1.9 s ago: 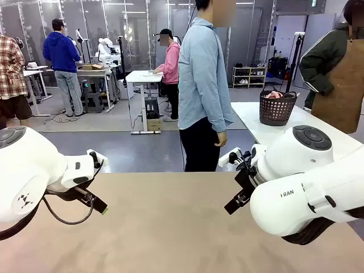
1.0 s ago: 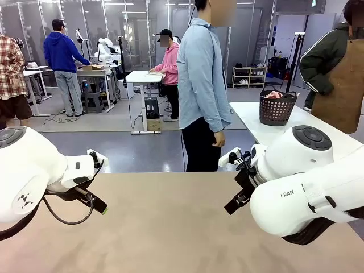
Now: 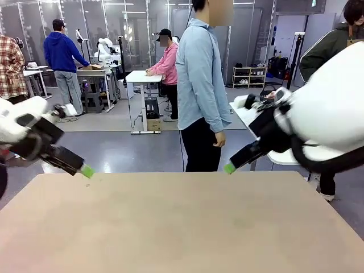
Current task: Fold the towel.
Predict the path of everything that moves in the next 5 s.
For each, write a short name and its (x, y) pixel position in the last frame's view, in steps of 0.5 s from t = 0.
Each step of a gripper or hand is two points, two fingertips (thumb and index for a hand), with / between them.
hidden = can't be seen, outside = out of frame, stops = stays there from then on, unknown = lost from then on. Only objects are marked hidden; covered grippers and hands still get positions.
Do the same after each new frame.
black perforated basket: (278, 107) (278, 107) (278, 107) (278, 107) (278, 107) (278, 107) (278, 107) (273, 106) (262, 105) (256, 104) (213, 129)
pink towel: (276, 104) (276, 104) (276, 104) (276, 104) (276, 104) (276, 104) (276, 104) (273, 103) (261, 103) (255, 102) (213, 126)
hand on the left: (224, 142)/(218, 147) (223, 142)/(217, 147) (222, 142)/(216, 147) (222, 142)/(216, 146) (223, 141)/(217, 146) (234, 133)/(231, 138) (272, 98)/(271, 104) (267, 101)/(272, 108) (248, 102)/(257, 113) (233, 99)/(241, 110) (190, 108)/(189, 126)
hand on the right: outside outside outside outside outside outside outside outside (241, 96)/(245, 98) (234, 91)/(239, 94) (213, 102)/(218, 107)
robot's left gripper: (90, 174)/(76, 171) (13, 133)/(23, 145) outside outside outside stops
robot's right gripper: (248, 161)/(229, 169) (297, 138)/(298, 124) (360, 162)/outside outside outside stops

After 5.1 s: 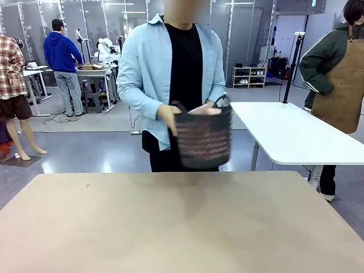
black perforated basket: (203, 135) (145, 179) (155, 186) (159, 188) (169, 187) (219, 180) (253, 173) (243, 172) (258, 175) (260, 175) (260, 175)
pink towel: (203, 132) (144, 175) (154, 180) (158, 183) (168, 181) (219, 176) (254, 171) (250, 156) (157, 125) (141, 138) (145, 163)
hand on the left: (180, 111)/(177, 131) (144, 144)/(137, 150) (149, 149)/(139, 155) (146, 154)/(132, 159) (149, 154)/(134, 157) (202, 139)/(201, 137) (256, 143)/(262, 154) (251, 142)/(245, 154) (149, 90)/(141, 95) (128, 102)/(119, 105) (128, 130)/(119, 132)
hand on the right: (208, 105)/(213, 110) (193, 135)/(188, 142) (208, 147)/(208, 155) (211, 152)/(212, 160) (212, 151)/(212, 158) (233, 144)/(238, 151) (256, 138)/(266, 144) (258, 131)/(267, 139) (275, 147)/(283, 147) (248, 156)/(253, 158) (210, 163)/(212, 169)

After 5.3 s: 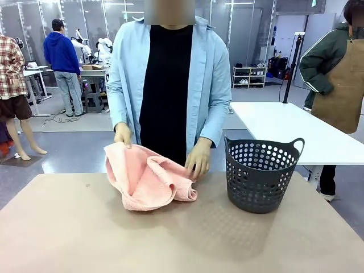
pink towel: (148, 178) (138, 175) (136, 174) (142, 161) (147, 158) (156, 161) (157, 167) (152, 168) (151, 169) (153, 169) (156, 167)
hand on the left: (129, 147)/(118, 148) (124, 123)/(117, 126) (125, 105)/(118, 109) (127, 84)/(121, 89) (118, 104)/(107, 104) (132, 105)/(130, 109) (121, 120)/(120, 126) (95, 128)/(97, 135) (85, 130)/(89, 137) (86, 131)/(89, 138) (90, 125)/(92, 134)
hand on the right: (187, 167)/(188, 176) (184, 159)/(183, 171) (177, 165)/(170, 175) (176, 148)/(169, 158) (189, 118)/(183, 125) (205, 117)/(201, 122) (209, 121)/(203, 128) (215, 128)/(207, 137) (220, 133)/(213, 143) (224, 131)/(216, 141) (229, 129)/(221, 138)
robot's right gripper: outside outside outside outside outside outside outside outside outside outside outside/(361, 134)

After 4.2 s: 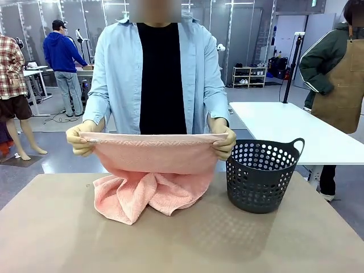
pink towel: (152, 171) (154, 169) (156, 167) (158, 166) (159, 165) (159, 165) (159, 165) (159, 163) (160, 162) stops
hand on the left: (84, 134)/(87, 140) (87, 129)/(90, 136) (91, 123)/(93, 133) (92, 121)/(93, 130) (92, 119)/(94, 129) (92, 119)/(95, 128) (93, 118)/(95, 127) (93, 116)/(95, 125) (93, 113)/(96, 122) (92, 111)/(95, 120) (92, 109)/(94, 118)
hand on the right: (221, 133)/(213, 143) (226, 130)/(218, 140) (231, 127)/(223, 137) (234, 127)/(226, 136) (237, 126)/(228, 135) (238, 125)/(229, 134) (238, 125)/(230, 134) (239, 122)/(231, 131) (241, 119)/(233, 127) (242, 117)/(233, 125) (241, 115)/(233, 122)
robot's left gripper: outside outside outside outside outside outside (50, 87)/(58, 64) (74, 102)/(82, 85) (73, 104)/(81, 87) (98, 111)/(105, 95) (115, 122)/(122, 109)
robot's right gripper: outside outside (356, 129)/(339, 129) (329, 125)/(310, 129) (329, 124)/(312, 129) (293, 105)/(282, 117) (251, 89)/(250, 106) (242, 100)/(242, 116) (241, 100)/(241, 116) (227, 106)/(228, 122) (220, 114)/(221, 129)

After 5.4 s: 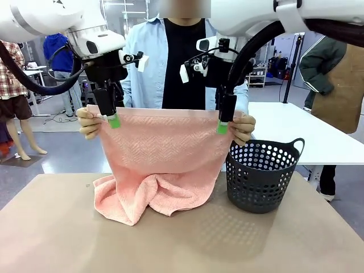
hand on the left: (91, 107)/(93, 116) (91, 107)/(93, 115) (90, 106)/(93, 114) (90, 106)/(92, 114) (90, 107)/(92, 115) (90, 108)/(93, 117) (93, 125)/(93, 134) (98, 152)/(94, 160) (103, 179)/(94, 187) (98, 149)/(95, 156) (102, 115)/(98, 121)
robot's left gripper: (117, 126)/(124, 113) (123, 133)/(126, 128) (122, 131)/(122, 130) stops
robot's right gripper: (219, 118)/(221, 132) (211, 123)/(212, 130) (210, 126)/(210, 127) (208, 125)/(209, 125) stops

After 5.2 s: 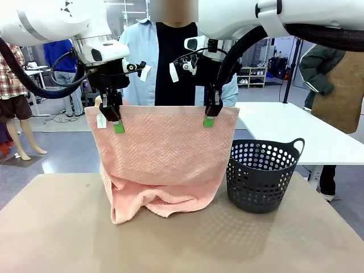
pink towel: (163, 156) (166, 151) (167, 141) (166, 114) (160, 123) (162, 142) (163, 154) (163, 156) (163, 156) (163, 154) (163, 152)
hand on the left: (106, 101)/(101, 106) (116, 87)/(110, 92) (121, 65)/(115, 71) (105, 13)/(100, 20) (102, 59)/(100, 67) (99, 88)/(96, 95) (95, 104)/(91, 111) (92, 107)/(93, 116) (93, 108)/(98, 117) (93, 105)/(99, 114) (92, 102)/(97, 112)
hand on the right: outside outside outside (199, 24)/(191, 30) (217, 64)/(212, 71) (226, 90)/(222, 97) (230, 101)/(230, 106) (231, 105)/(231, 112) (231, 105)/(227, 114) (230, 102)/(225, 111) (229, 100)/(225, 107)
robot's left gripper: (121, 131)/(121, 130) (121, 131)/(121, 130) (121, 131)/(121, 130) (121, 131)/(121, 130) (121, 131)/(121, 130) (121, 131)/(121, 130) (121, 131)/(121, 130) (121, 131)/(122, 130) (118, 134)/(124, 125) (116, 131)/(122, 120) (104, 112)/(113, 99)
robot's right gripper: (208, 125)/(208, 125) (208, 125)/(208, 125) (208, 125)/(208, 125) (208, 125)/(208, 125) (208, 125)/(208, 125) (208, 125)/(208, 125) (208, 125)/(208, 125) (208, 125)/(208, 125) (207, 118)/(208, 128) (205, 114)/(207, 125) (203, 90)/(206, 106)

